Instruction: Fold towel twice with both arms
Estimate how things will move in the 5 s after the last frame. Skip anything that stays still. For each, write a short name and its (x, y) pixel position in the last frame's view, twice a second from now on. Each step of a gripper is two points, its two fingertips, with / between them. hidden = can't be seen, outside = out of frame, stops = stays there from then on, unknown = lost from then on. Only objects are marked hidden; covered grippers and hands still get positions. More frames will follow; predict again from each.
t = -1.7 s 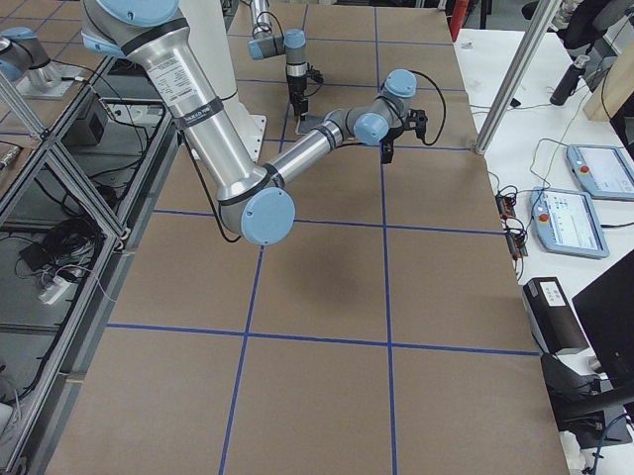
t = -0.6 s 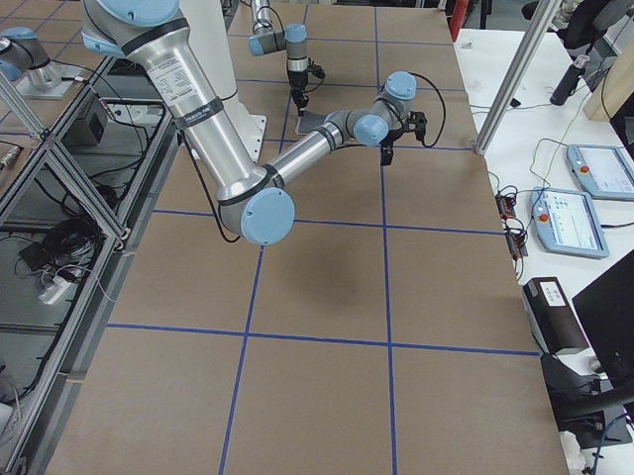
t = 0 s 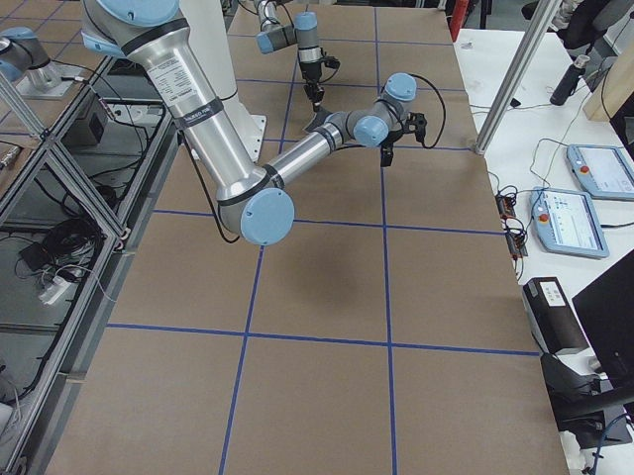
robot's left gripper: (316, 111)/(316, 111) (342, 110)/(342, 110) (352, 112)/(352, 112) (351, 116)/(356, 118) (352, 109)/(365, 113) (352, 115)/(365, 119) (357, 118)/(370, 123) (364, 115)/(376, 120) (383, 94)/(395, 97) (394, 52)/(400, 62) (392, 15)/(394, 25)
robot's right gripper: (382, 142)/(383, 164) (383, 143)/(384, 165) (383, 144)/(384, 166) (383, 145)/(384, 167) (383, 145)/(384, 167) (383, 146)/(384, 168) (384, 147)/(384, 169) (384, 147)/(385, 169) (392, 145)/(393, 167) (405, 152)/(409, 174) (414, 176)/(419, 198)

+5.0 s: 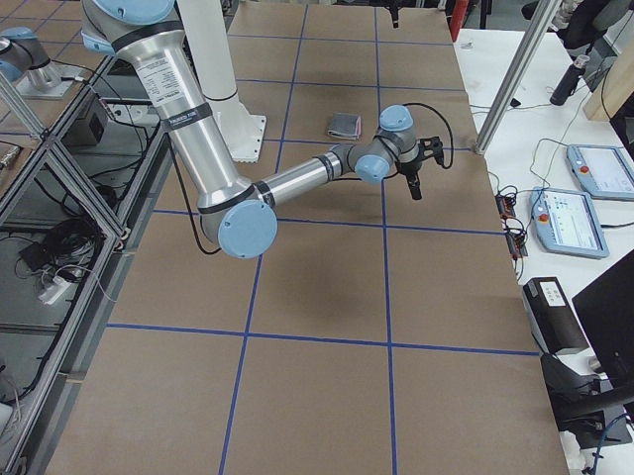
robot's left gripper: (392, 15)/(394, 25) (383, 9)/(384, 20) (377, 4)/(374, 16) outside outside outside outside stops
robot's right gripper: (414, 176)/(419, 198) (428, 203)/(435, 225) (433, 240)/(447, 265) (400, 284)/(412, 319) (367, 309)/(372, 346) (354, 315)/(357, 352) (347, 319)/(348, 357) (347, 317)/(349, 354) (357, 312)/(359, 349) (358, 308)/(360, 344) (361, 302)/(363, 338)

